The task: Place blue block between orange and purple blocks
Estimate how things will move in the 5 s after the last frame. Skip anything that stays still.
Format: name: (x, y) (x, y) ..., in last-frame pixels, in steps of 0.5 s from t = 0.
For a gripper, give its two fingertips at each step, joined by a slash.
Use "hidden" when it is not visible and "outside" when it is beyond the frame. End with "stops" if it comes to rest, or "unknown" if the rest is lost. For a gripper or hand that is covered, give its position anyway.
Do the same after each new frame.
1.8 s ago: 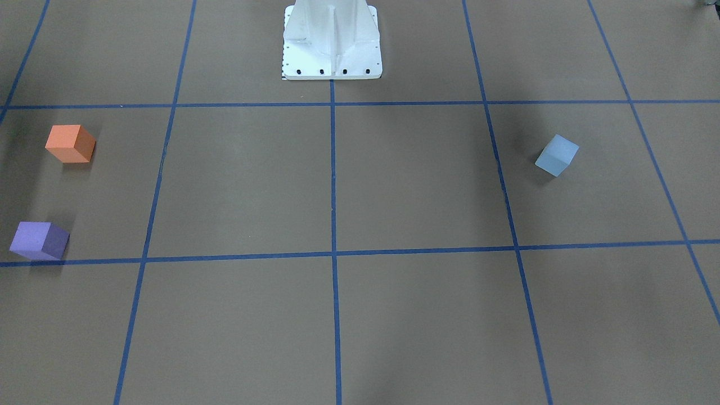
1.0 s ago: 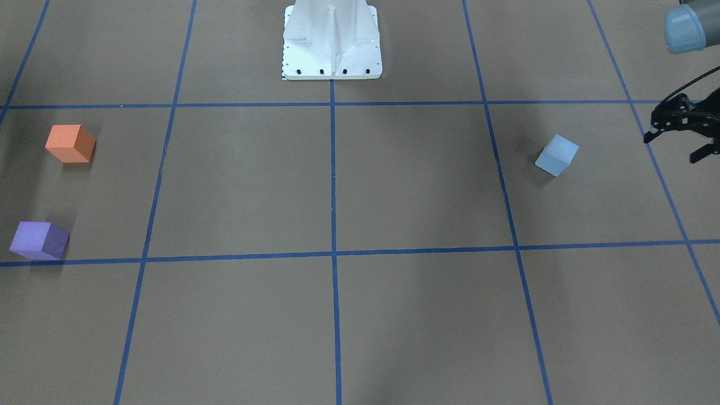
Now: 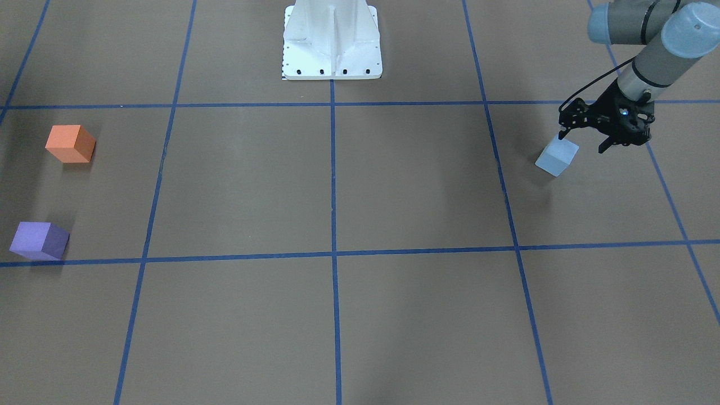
light blue block: (557, 155) (554, 154) (552, 154) (549, 153) (527, 154) (421, 178) (363, 192) (349, 197) (335, 201) stops
robot's left gripper: (597, 153)/(560, 140) (581, 156)/(547, 142) (574, 158)/(541, 146) (561, 152)/(539, 146) (526, 151)/(503, 147) (428, 165)/(403, 164) (362, 188)/(339, 189) (347, 192)/(324, 192) (352, 188)/(312, 188) (400, 180)/(357, 178) (536, 180)/(492, 175)
robot's right gripper: outside outside outside outside outside outside outside outside outside (13, 117)/outside (237, 117)/(182, 122)

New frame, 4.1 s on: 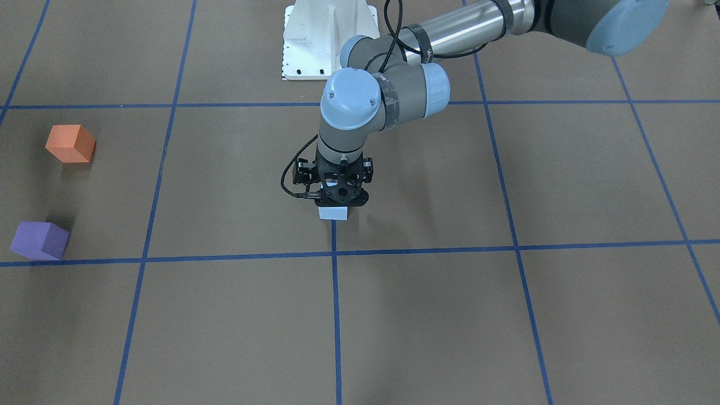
light blue block: (333, 201) (333, 201) (333, 201) (333, 201) (333, 201) (333, 201) (333, 201) (285, 187) (220, 167) (154, 149) (46, 161)
robot's left gripper: (352, 187)/(311, 186) (419, 180)/(375, 177) (556, 181)/(512, 175) (648, 179)/(602, 172) (669, 181)/(621, 174) stops
robot's right gripper: outside (48, 114)/outside (259, 121)/(206, 125) (323, 157)/(280, 158) (344, 180)/(304, 180) (346, 189)/(308, 189) (345, 197)/(309, 197) (339, 194)/(315, 193) (254, 158)/(224, 156) (116, 139)/(84, 138) (49, 152)/(20, 154)

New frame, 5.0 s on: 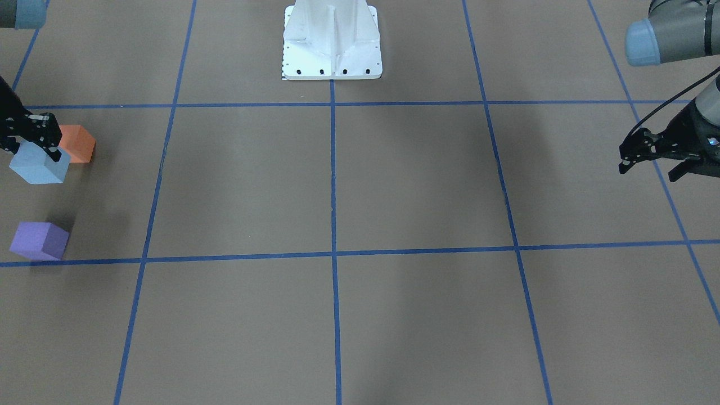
light blue block: (39, 162) (42, 175) (45, 188) (54, 190) (62, 187) stops
robot's left gripper: (669, 179)/(623, 171) (669, 179)/(622, 171) (669, 179)/(622, 171) (669, 179)/(622, 171) (669, 179)/(622, 171) (672, 178)/(625, 170) outside/(682, 159) outside outside stops
robot's right gripper: (48, 154)/(19, 155) (40, 174)/(12, 174) (45, 188)/(19, 188) (62, 183)/(37, 184) (68, 180)/(28, 182) (51, 181)/(5, 182) outside outside outside outside outside

